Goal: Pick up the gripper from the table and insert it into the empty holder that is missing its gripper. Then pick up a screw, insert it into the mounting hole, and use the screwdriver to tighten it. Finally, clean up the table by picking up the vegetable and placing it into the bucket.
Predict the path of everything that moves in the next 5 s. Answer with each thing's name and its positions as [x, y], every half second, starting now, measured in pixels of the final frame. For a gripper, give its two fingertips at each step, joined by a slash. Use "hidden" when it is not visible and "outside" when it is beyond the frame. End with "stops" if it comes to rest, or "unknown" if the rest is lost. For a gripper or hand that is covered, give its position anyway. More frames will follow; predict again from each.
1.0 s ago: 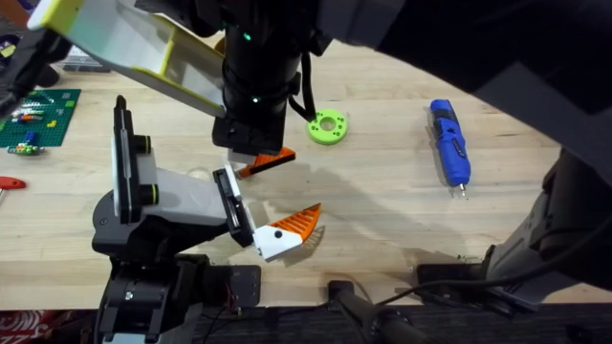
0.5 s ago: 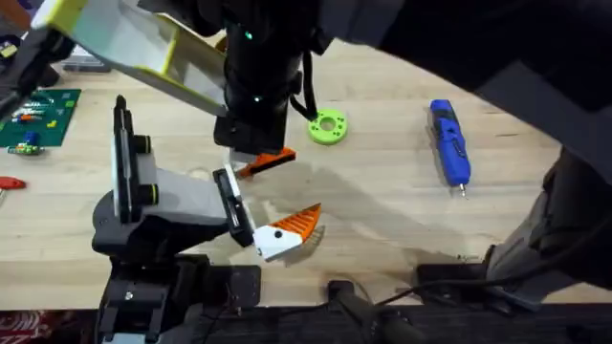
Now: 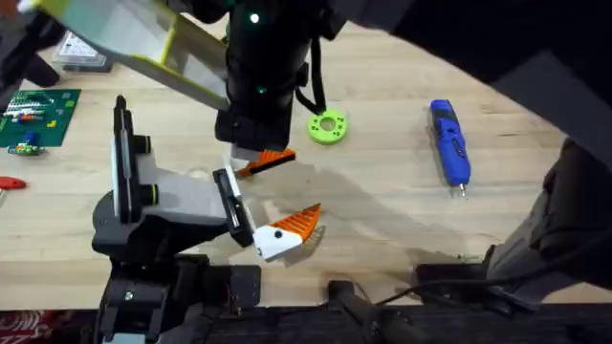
right gripper: [257, 75]/[261, 47] [260, 68]/[264, 39] [263, 68]/[267, 39] [259, 74]/[262, 45] [254, 79]/[257, 51] [254, 81]/[257, 52] [253, 85]/[255, 56] stops

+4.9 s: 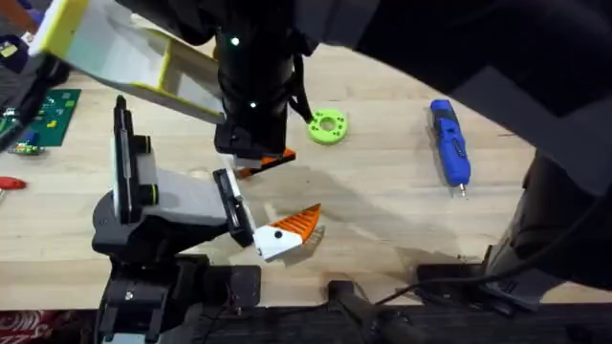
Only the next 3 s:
right gripper: [252, 87]/[254, 58] [250, 90]/[251, 61] [247, 92]/[249, 63] [245, 93]/[247, 64] [244, 93]/[246, 64] [245, 100]/[248, 53] [247, 110]/[251, 35]

